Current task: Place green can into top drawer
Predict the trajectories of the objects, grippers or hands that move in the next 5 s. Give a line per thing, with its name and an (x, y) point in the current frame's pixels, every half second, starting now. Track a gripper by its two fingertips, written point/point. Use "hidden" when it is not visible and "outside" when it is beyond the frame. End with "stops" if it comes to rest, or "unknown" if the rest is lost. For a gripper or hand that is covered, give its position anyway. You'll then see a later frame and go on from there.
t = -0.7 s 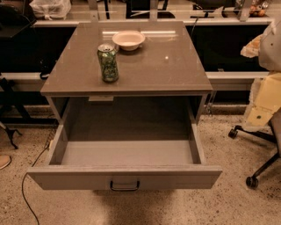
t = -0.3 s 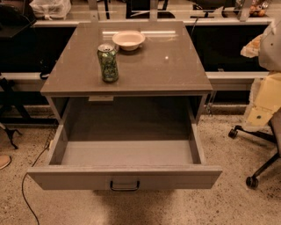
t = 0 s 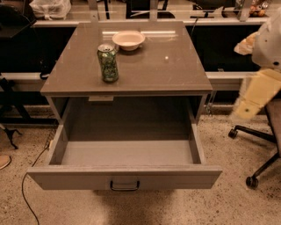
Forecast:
green can: (108, 63) (108, 63) (108, 63) (108, 63) (108, 63) (108, 63) (108, 63) (107, 63) (111, 66) (125, 70) (140, 75)
robot gripper: (234, 120)/(235, 50) (184, 90)/(197, 38) (136, 72)/(154, 32) (132, 76)/(149, 37) (123, 77)/(143, 41) (110, 78)/(135, 44) (97, 78)/(128, 47) (92, 69)/(111, 50) (98, 67)/(110, 55) (113, 70)/(124, 59) (129, 77)/(140, 63)

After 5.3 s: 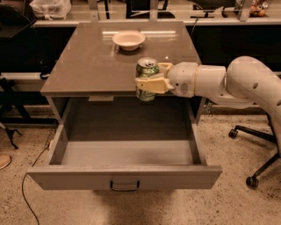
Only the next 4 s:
green can: (147, 79) (146, 85) (142, 104) (131, 118) (120, 125) (113, 128) (108, 129) (105, 132) (105, 137)
robot gripper: (135, 81)/(147, 66) (134, 88)/(146, 72) (132, 109)/(142, 91) (121, 122)/(131, 105) (110, 129)/(119, 113) (101, 132)/(111, 117) (96, 133)/(107, 118) (93, 137)/(108, 116) (94, 144)/(119, 108)

